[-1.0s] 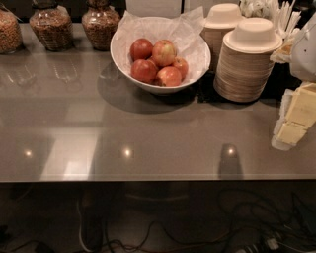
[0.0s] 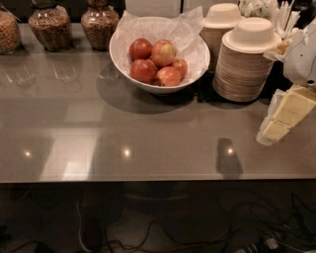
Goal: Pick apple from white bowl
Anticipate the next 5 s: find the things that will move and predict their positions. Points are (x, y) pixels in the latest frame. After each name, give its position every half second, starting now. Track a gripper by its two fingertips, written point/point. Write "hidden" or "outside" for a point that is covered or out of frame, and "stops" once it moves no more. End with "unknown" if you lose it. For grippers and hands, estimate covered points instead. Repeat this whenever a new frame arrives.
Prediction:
robot gripper: (263, 140)/(265, 54) (234, 116)/(250, 32) (210, 92)/(229, 14) (192, 74)/(204, 9) (176, 65)/(184, 16) (167, 63)/(174, 23) (166, 64)/(173, 26) (165, 66)/(173, 30) (164, 67)/(172, 33) (162, 67)/(170, 35) (159, 66)/(168, 38)

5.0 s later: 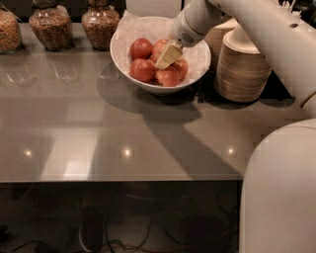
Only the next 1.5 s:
red-yellow apple: (164, 52) (170, 51) (176, 50) (180, 49)
robot gripper: (159, 66)/(168, 38) (166, 65)/(175, 37) (172, 64)/(181, 36) (177, 64)/(185, 36)

